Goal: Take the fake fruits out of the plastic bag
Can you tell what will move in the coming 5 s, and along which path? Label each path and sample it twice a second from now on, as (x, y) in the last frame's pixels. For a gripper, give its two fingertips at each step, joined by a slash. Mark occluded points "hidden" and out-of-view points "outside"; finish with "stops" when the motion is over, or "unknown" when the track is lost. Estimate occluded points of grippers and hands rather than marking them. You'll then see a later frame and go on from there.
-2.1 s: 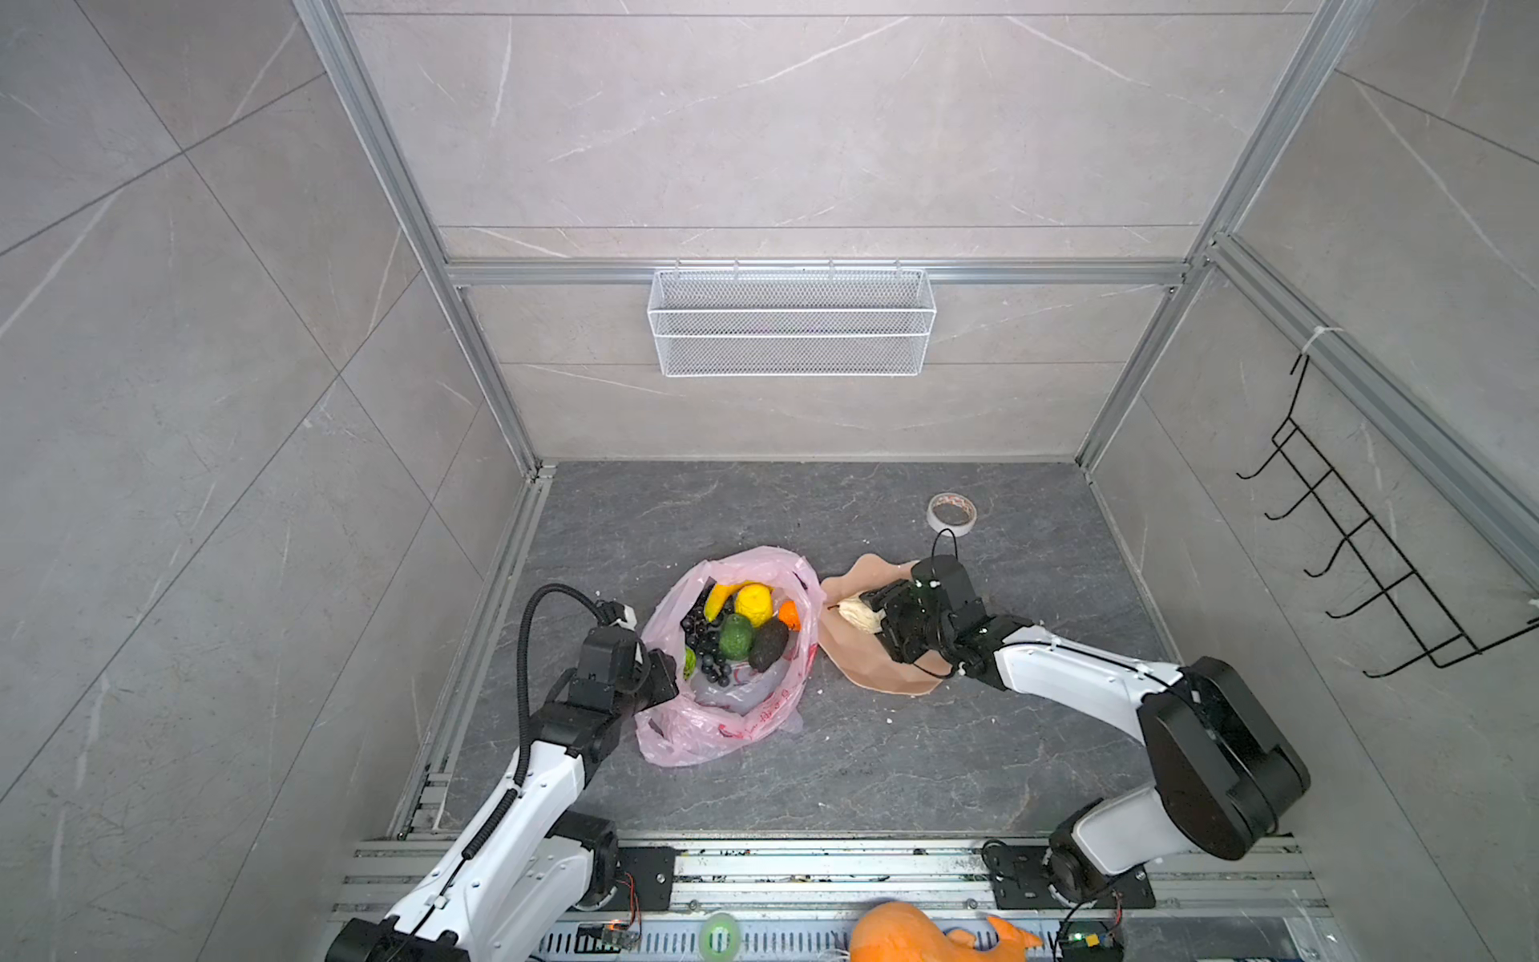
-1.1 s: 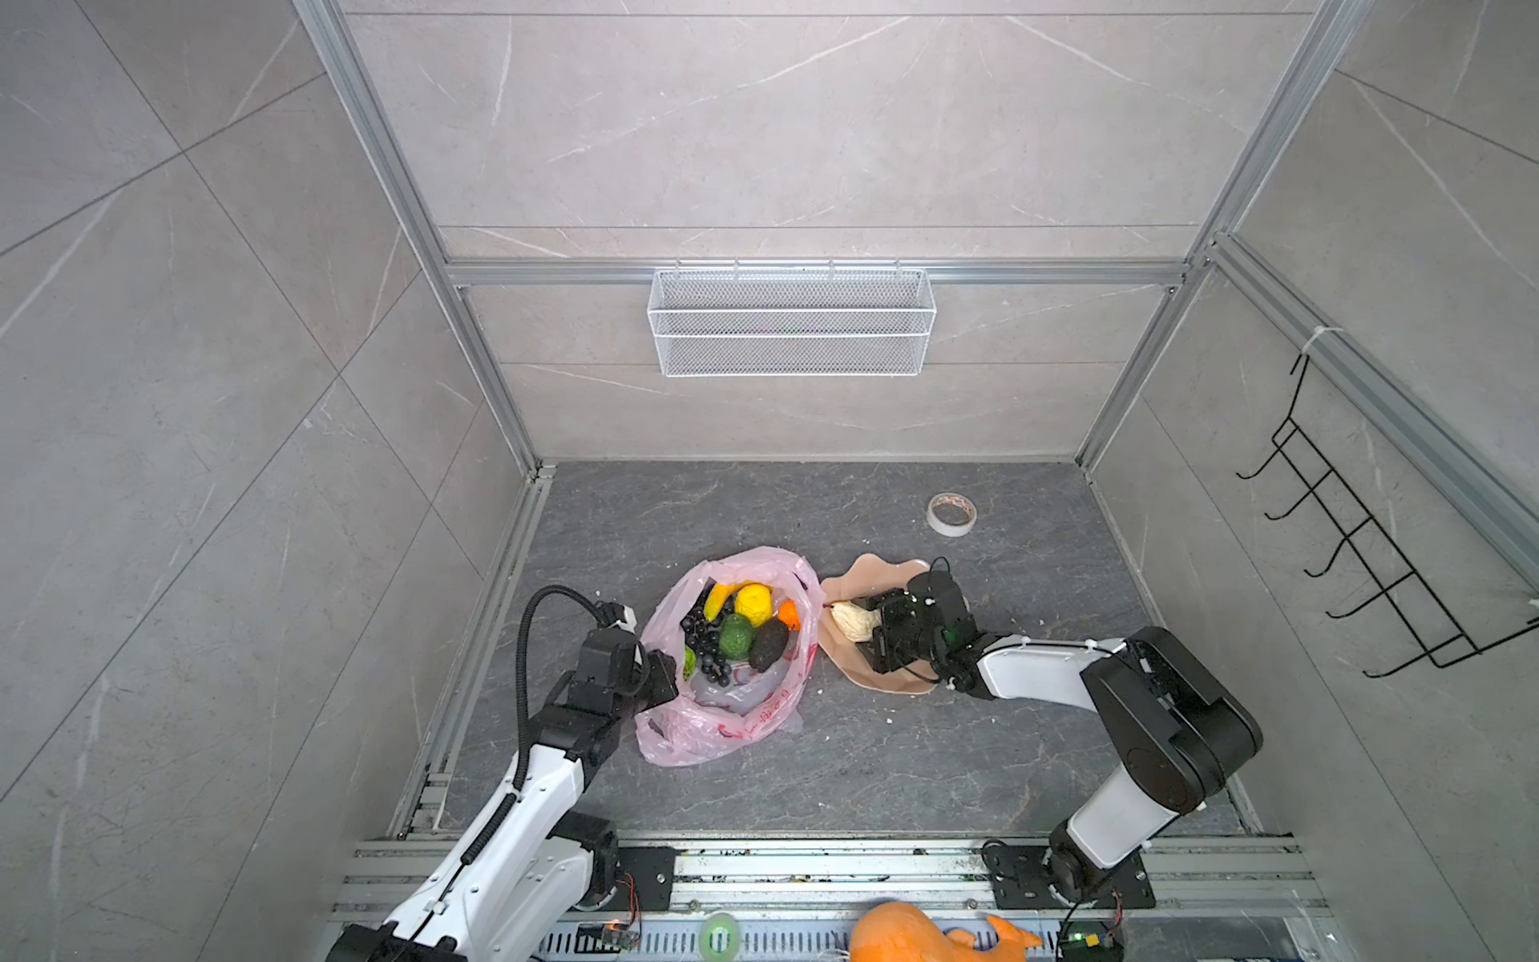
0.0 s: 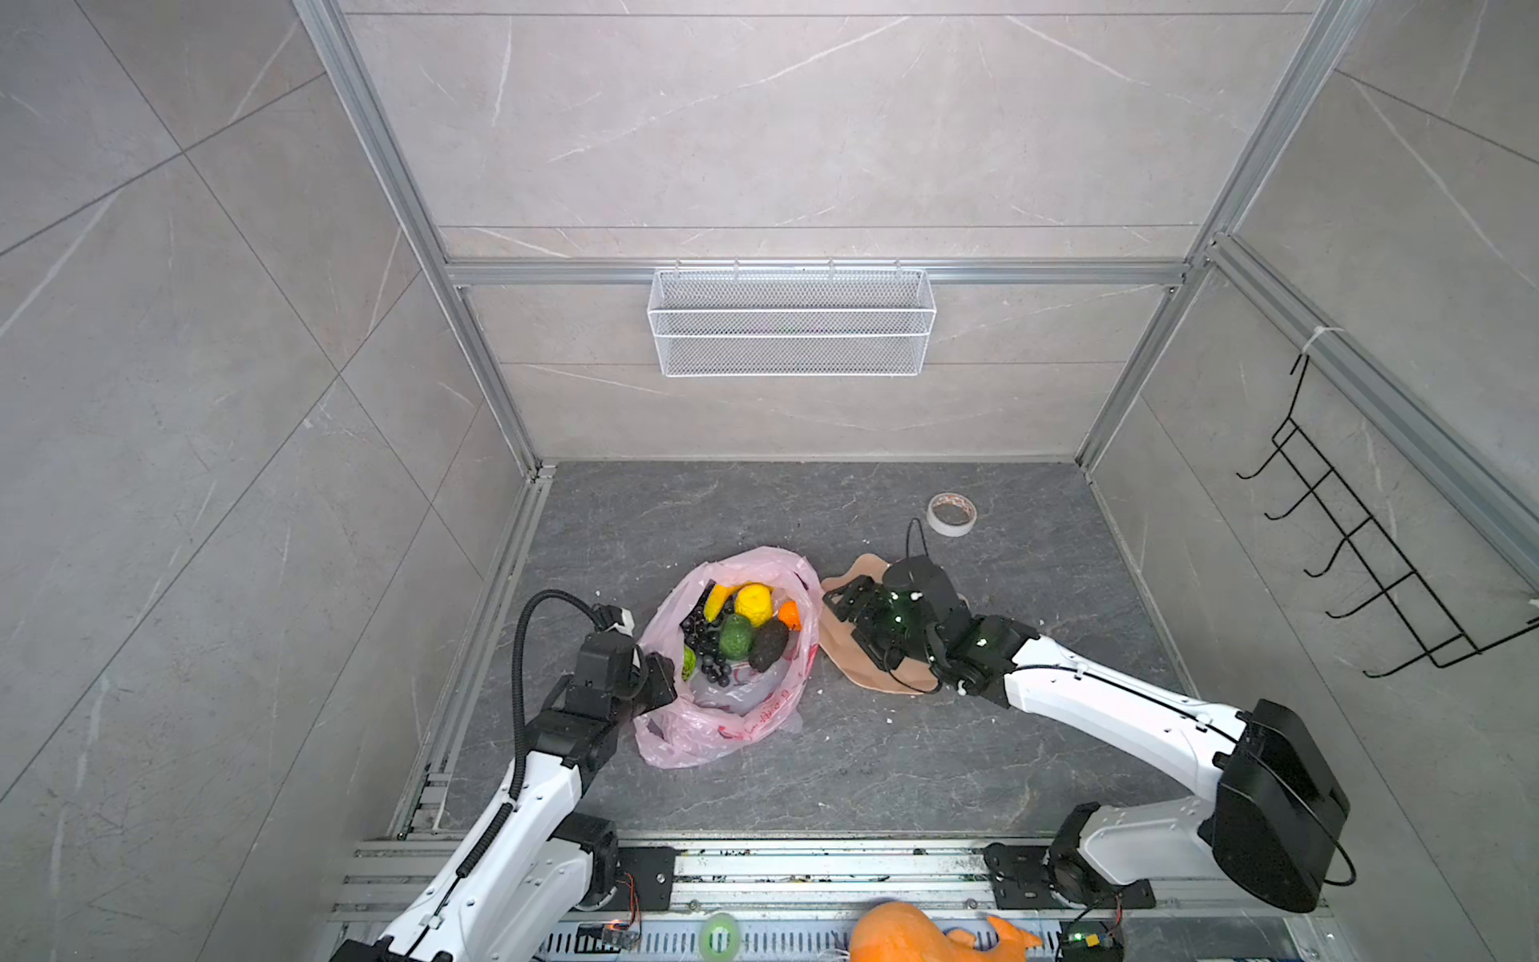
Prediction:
dark avocado: (767, 645) hidden hidden hidden hidden hidden hidden hidden (815, 592) (886, 595) (910, 612)
right gripper: (849, 633)/(827, 596) (782, 654)/(771, 614) (748, 666)/(738, 625) (745, 663)/(733, 626) (743, 661)/(731, 628) (743, 661)/(731, 628) (741, 660)/(729, 627) (737, 657)/(725, 626) (803, 626)/(793, 589) (885, 620)/(883, 582) (907, 634)/(907, 597)

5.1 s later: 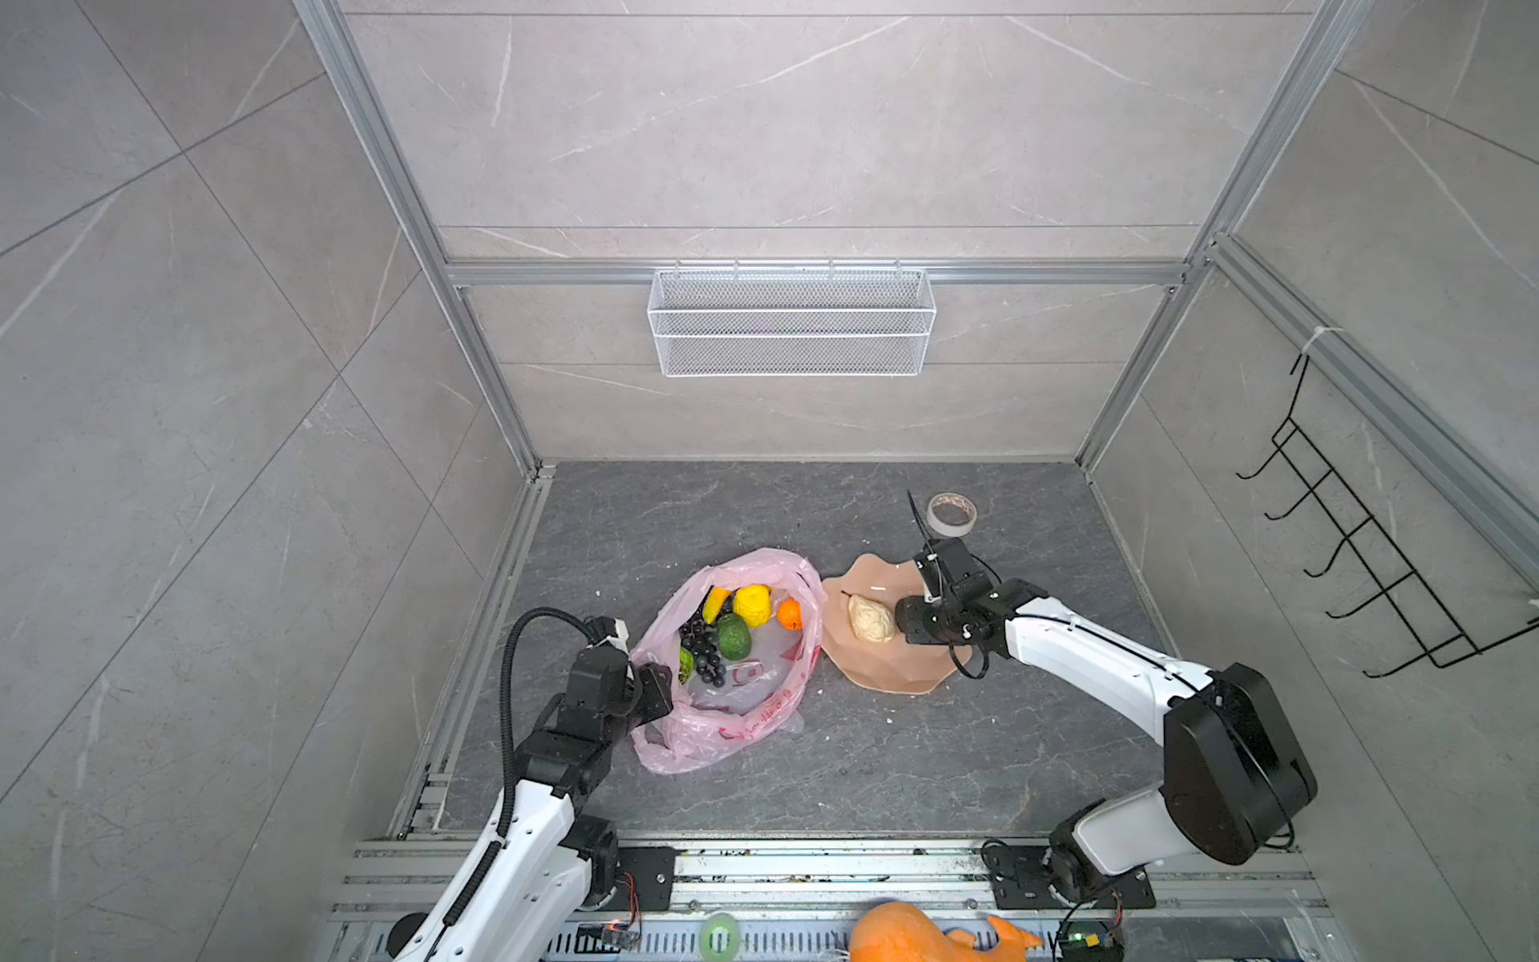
right gripper: (909, 637)/(909, 601) (907, 647)/(907, 611) (899, 647)/(899, 607) (895, 645)/(895, 602) (823, 659)/(820, 617) (734, 677)/(727, 637) (676, 686)/(665, 648) (665, 682)/(652, 646) (654, 678)/(638, 643) (652, 679)/(638, 646) (667, 686)/(655, 655)

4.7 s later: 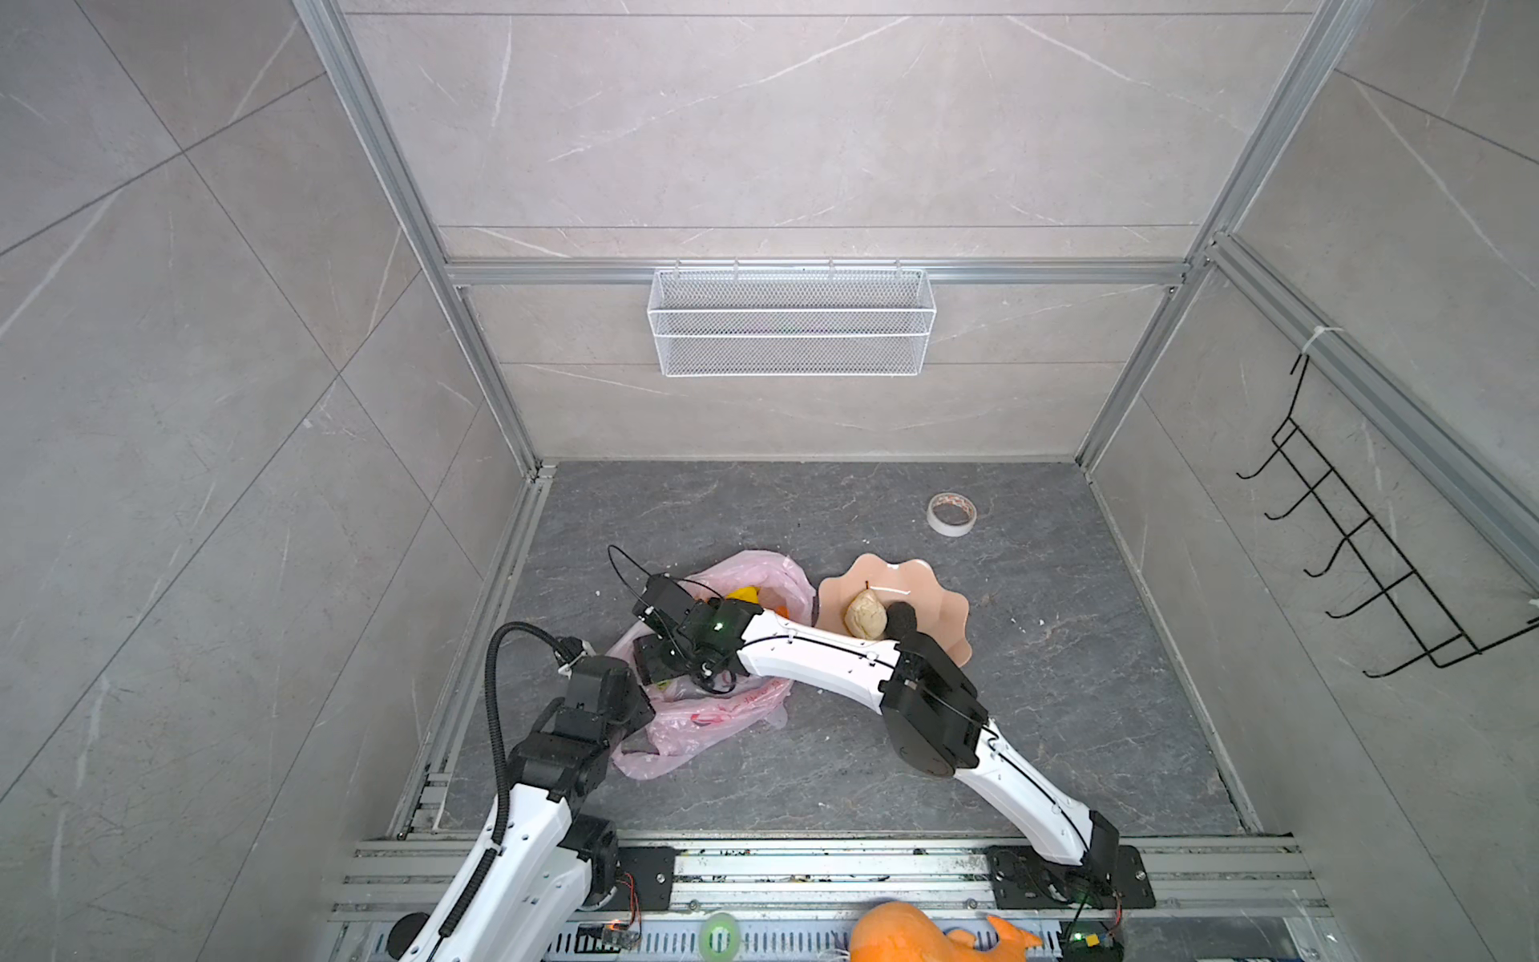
bumpy light green fruit: (661, 673) (676, 676) (745, 648) (815, 621) (889, 601) (935, 621) (939, 633) (928, 635) (916, 635) stops
right gripper: (654, 681)/(642, 649) (676, 690)/(664, 659) (747, 666)/(736, 633) (818, 642)/(808, 607) (890, 624)/(883, 588) (931, 635)/(924, 603) (928, 641)/(934, 616) (915, 641)/(929, 620) (902, 640)/(921, 623) (892, 640)/(928, 628) (885, 628)/(919, 613)

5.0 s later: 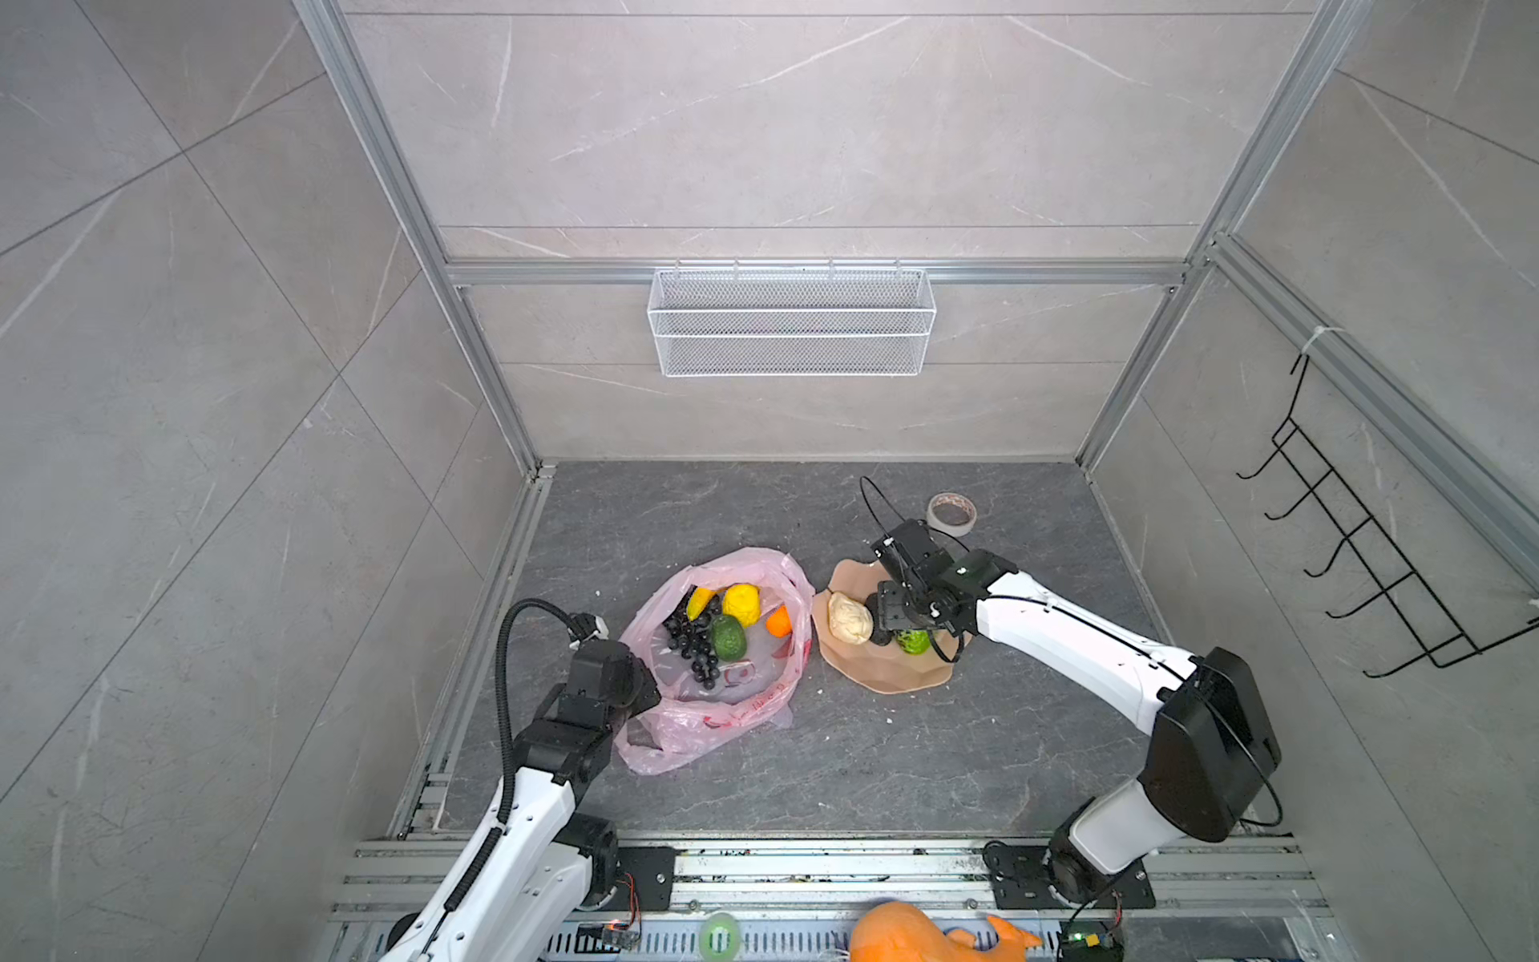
dark green lime: (729, 640) (729, 640) (729, 640) (729, 640) (729, 641) (729, 642) (744, 648) (815, 644) (844, 643) (858, 645) (872, 647)
right gripper: (885, 628)/(919, 613) (794, 648)/(795, 617) (745, 656)/(735, 618) (723, 654)/(718, 618) (718, 655)/(715, 620) (717, 656)/(716, 622) (732, 658)/(734, 627) (807, 663)/(802, 626) (836, 666)/(830, 627) (851, 668)/(845, 630) (865, 671)/(860, 632)

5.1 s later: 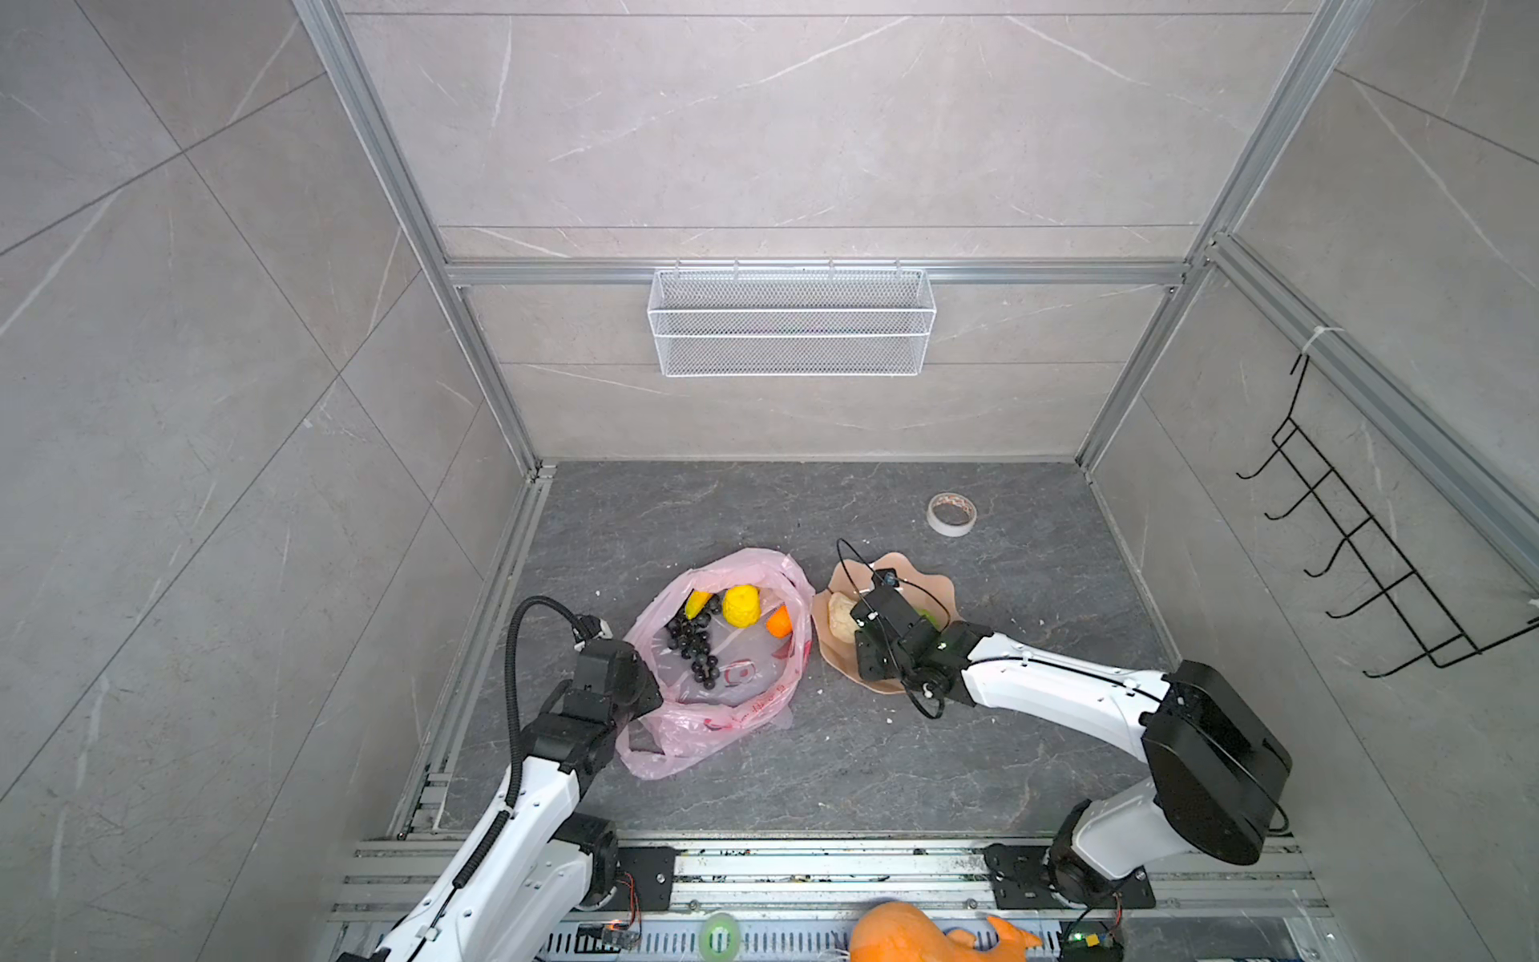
right gripper: (868, 671)/(863, 633) (864, 673)/(859, 633) (863, 673)/(858, 631) (863, 673)/(857, 629) (859, 674)/(852, 629) (830, 678)/(820, 636) (801, 673)/(790, 633) (771, 653)/(765, 614) (741, 633)/(739, 596) stops

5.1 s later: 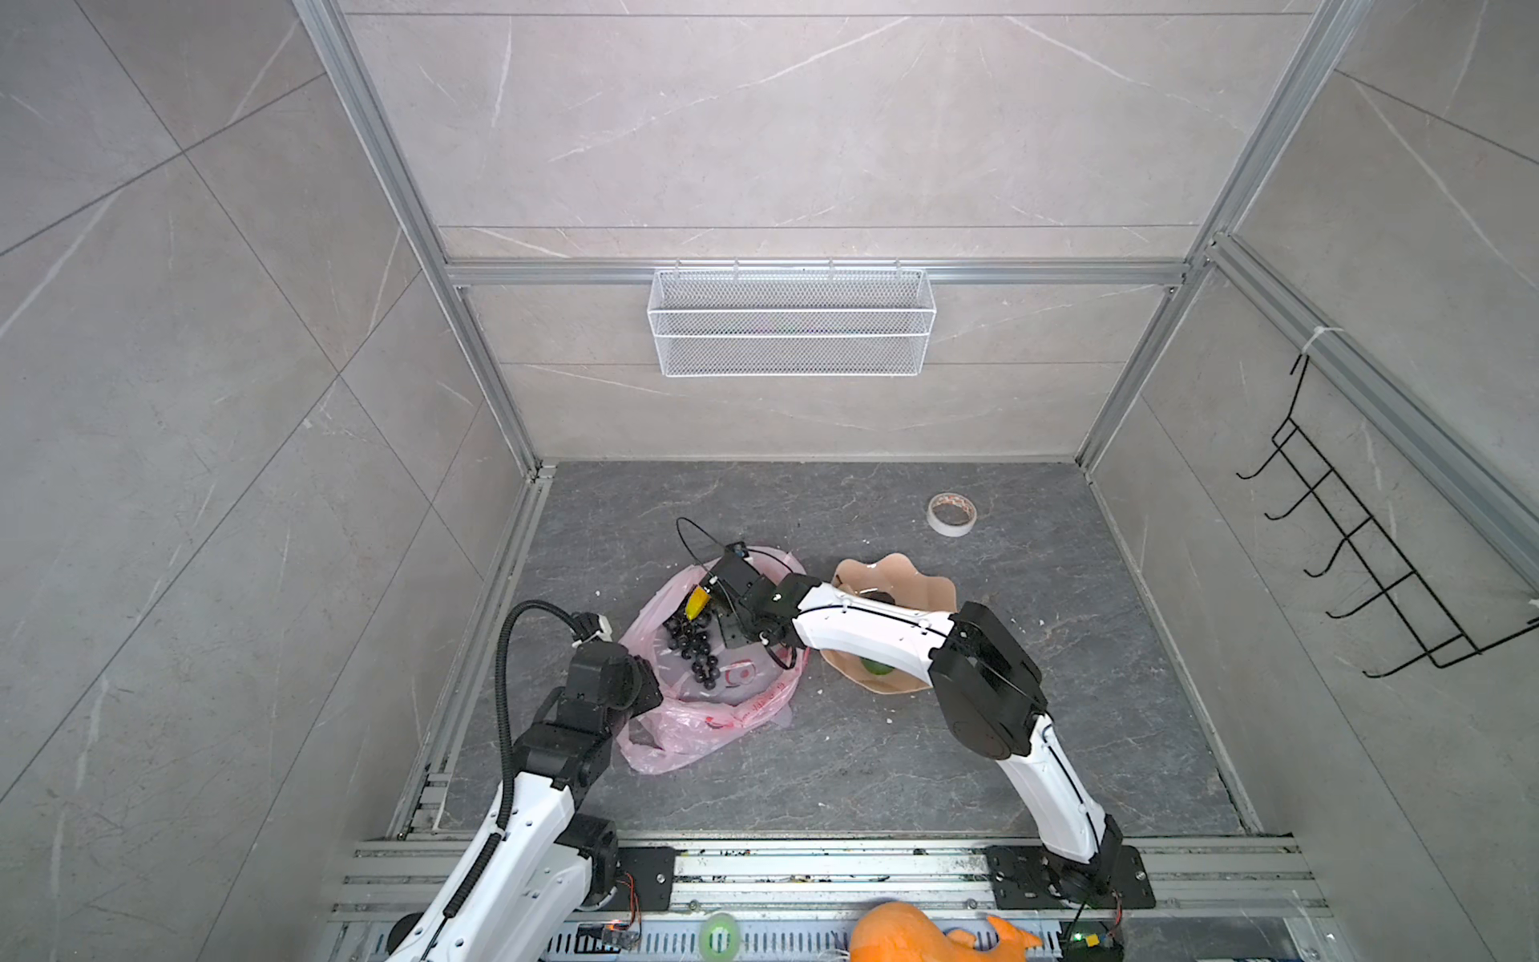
yellow lemon: hidden (738, 640) (801, 616) (867, 592) (931, 580) (927, 590) (922, 593) stops
right gripper: (731, 640)/(729, 604) (738, 662)/(729, 624) (804, 639)/(798, 600) (872, 613)/(870, 575) (919, 592)/(923, 558) (912, 595)/(932, 574) (907, 598)/(930, 580) (905, 602)/(929, 584) (902, 606)/(928, 589) (830, 631)/(842, 604) (753, 658)/(750, 620)

